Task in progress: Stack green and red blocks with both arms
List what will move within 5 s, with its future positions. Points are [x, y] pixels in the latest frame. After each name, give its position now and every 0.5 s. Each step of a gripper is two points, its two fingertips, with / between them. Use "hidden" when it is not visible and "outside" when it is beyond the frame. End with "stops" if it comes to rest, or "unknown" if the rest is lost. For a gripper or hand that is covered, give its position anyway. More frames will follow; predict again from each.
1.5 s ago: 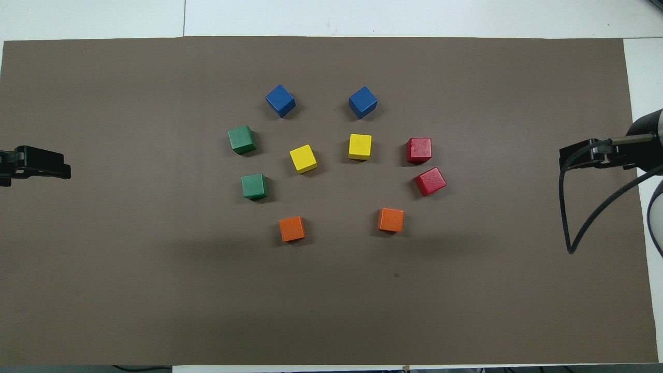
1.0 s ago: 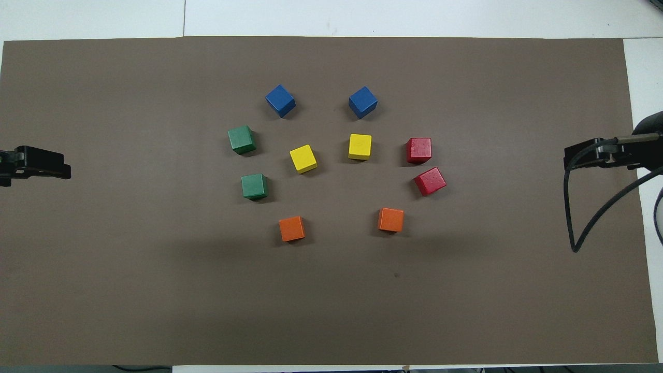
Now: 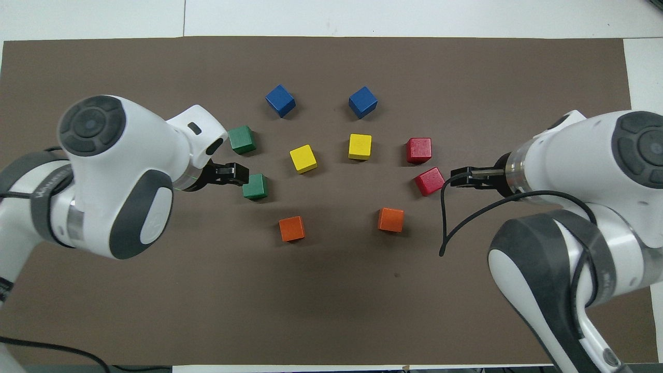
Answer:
green block: [254, 187] [254, 187] [254, 187] [254, 187] [251, 185] [225, 177] [112, 175] [91, 187] stops
red block: [430, 181] [430, 181] [430, 181] [430, 181] [430, 181] [430, 181] [430, 181] [430, 181] [430, 181] [427, 180] [454, 156]
robot's left gripper: [236, 178]/[193, 179] [267, 177]/[229, 180] [272, 175]/[235, 181] [271, 180]/[236, 186] [269, 180]/[247, 183] [241, 167]/[221, 171] [113, 171]/[91, 174] [85, 187]/[65, 189] [103, 186]/[83, 187] [103, 186]/[83, 187] [106, 186]/[74, 185]
robot's right gripper: [508, 184]/[461, 181] [464, 163]/[425, 178] [455, 173]/[418, 188] [455, 168]/[420, 184] [453, 170]/[419, 187] [451, 174]/[419, 190] [450, 182]/[418, 198] [448, 180]/[416, 194] [445, 178]/[413, 192] [437, 183]/[418, 190] [486, 152]/[464, 157]

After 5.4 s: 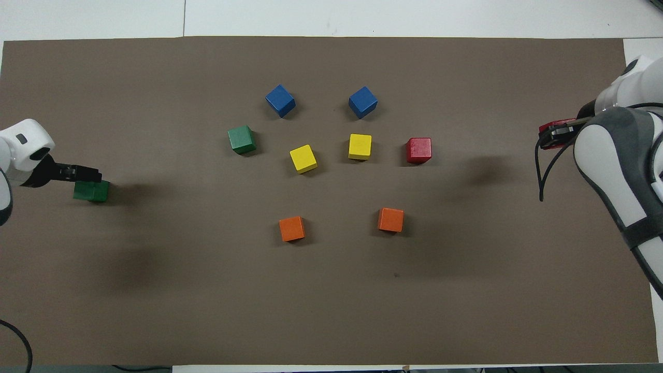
green block: [241, 140] [241, 140] [241, 140] [241, 140] [241, 140] [241, 140] [239, 139] [188, 138] [91, 159] [70, 179] [68, 183]
red block: [556, 134] [551, 145] [547, 154] [542, 160] [538, 162] [534, 162] stops
robot's left gripper: [95, 176]/[58, 175] [146, 132]/[105, 139] [217, 118]/[179, 132] [245, 119]/[210, 133] [250, 123]/[217, 136] [250, 125]/[216, 138] [249, 130]/[230, 137] [204, 122]/[182, 128] [105, 151]/[81, 152] [81, 173]/[58, 171] [84, 178]/[62, 175]
robot's right gripper: [569, 140]/[545, 143] [561, 150]/[538, 152] [555, 164]/[532, 166] [552, 166]/[530, 168] [547, 168]/[525, 170] [542, 166]/[520, 168] [538, 165]/[517, 167] [538, 165]/[517, 167] [547, 163]/[511, 167] [561, 147]/[522, 152] [546, 118]/[499, 121]

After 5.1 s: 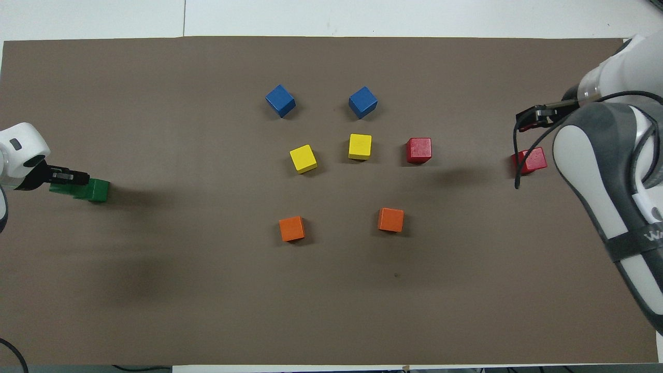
red block: [418, 150] [418, 150] [418, 150] [418, 150] [418, 150] [434, 146] [495, 132] [538, 140] [541, 153] stops
robot's left gripper: [85, 178]/[63, 176] [87, 179]/[65, 177] [88, 180]/[66, 177] [91, 179]/[53, 174] [60, 162]/[17, 155] [56, 152]/[6, 154] [57, 154]/[5, 160] [57, 163]/[3, 168] [51, 172]/outside [57, 169]/[0, 177] [56, 167]/outside
robot's right gripper: [524, 118]/[477, 120] [443, 130]/[405, 128] [441, 132]/[406, 126] [438, 135]/[404, 130] [434, 144]/[402, 139] [434, 145]/[413, 145] [505, 122]/[481, 128] [551, 137]/[528, 142] [550, 142]/[527, 146] [551, 143]/[529, 147] [552, 150]/[530, 153]

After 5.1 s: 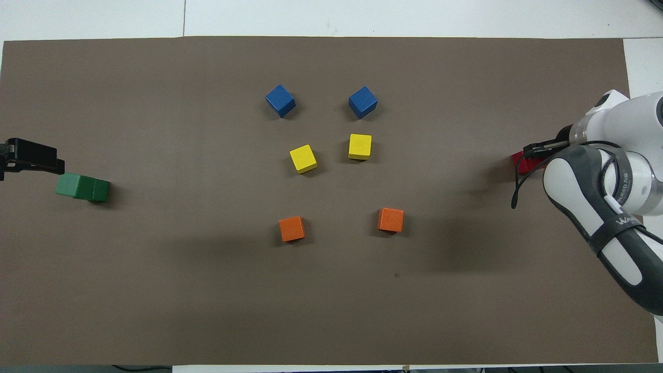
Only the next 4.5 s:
robot's right gripper: [550, 151]/[529, 154] [548, 151]/[527, 154] [547, 151]/[526, 154] [552, 151]/[521, 156] [556, 149]/[519, 155] [600, 126]/[553, 136] [631, 163]/[578, 174] [609, 169]/[555, 176] [619, 168]/[565, 174] [621, 168]/[566, 174]

